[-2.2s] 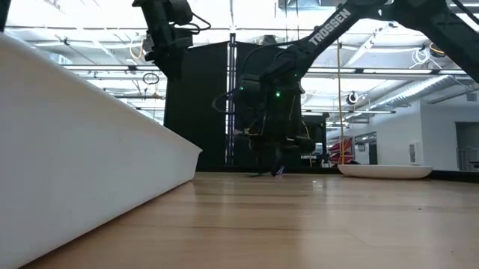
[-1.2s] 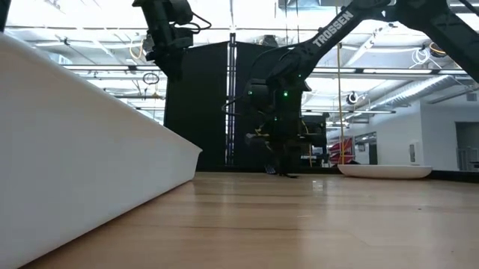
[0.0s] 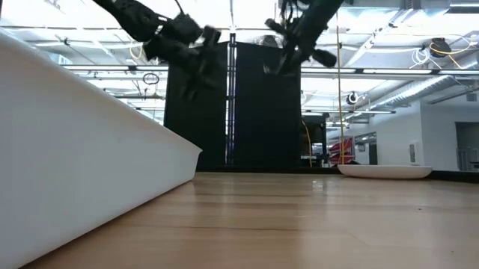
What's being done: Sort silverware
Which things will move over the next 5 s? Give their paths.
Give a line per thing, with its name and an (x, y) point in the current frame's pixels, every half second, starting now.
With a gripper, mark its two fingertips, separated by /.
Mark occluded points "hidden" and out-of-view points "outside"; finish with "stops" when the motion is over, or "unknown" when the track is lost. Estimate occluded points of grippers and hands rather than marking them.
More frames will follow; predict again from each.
dark plastic fork: (279, 70) (275, 65) (269, 60) (267, 57) (266, 53) (252, 50) (183, 58) hidden hidden hidden hidden
robot's left gripper: (226, 86)/(232, 72) (253, 69)/(257, 55) (260, 61)/(265, 47) (261, 60)/(266, 46) (265, 49)/(265, 48) (255, 53)/(255, 53) (195, 55)/(195, 55) (51, 48)/(51, 48) outside outside outside
robot's right gripper: (280, 76)/(280, 76) (275, 65)/(275, 65) (271, 61)/(271, 61) (266, 55)/(266, 55) (259, 48)/(260, 49) (275, 35)/(281, 43) (307, 53)/(314, 57) (298, 69)/(304, 75) (278, 33)/(286, 45) (279, 14)/(287, 29) (278, 13)/(286, 28)

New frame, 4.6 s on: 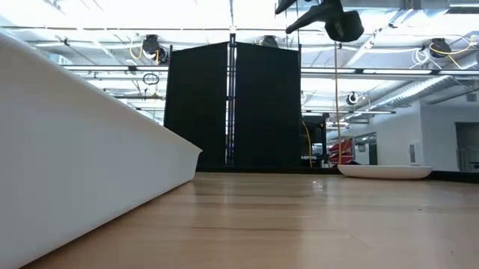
robot's left gripper: outside outside outside (92, 38)/(100, 17) (199, 5)/outside (160, 7)/outside (104, 18)/(107, 10) (103, 47)/(107, 38) (124, 69)/(126, 60) (129, 88)/(130, 79) (131, 75)/(130, 65)
robot's right gripper: (279, 14)/(287, 29) (278, 13)/(286, 28) (279, 13)/(287, 28) (272, 4)/(278, 19) outside/(260, 10) outside/(293, 5) outside/(330, 10) (332, 48)/(332, 59) (341, 96)/(342, 101) (347, 113)/(347, 113) (360, 108)/(360, 108)

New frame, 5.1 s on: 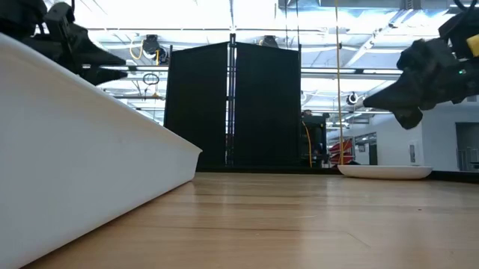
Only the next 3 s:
robot's left gripper: (132, 71)/(130, 60) (138, 77)/(137, 68) (137, 87)/(137, 81) stops

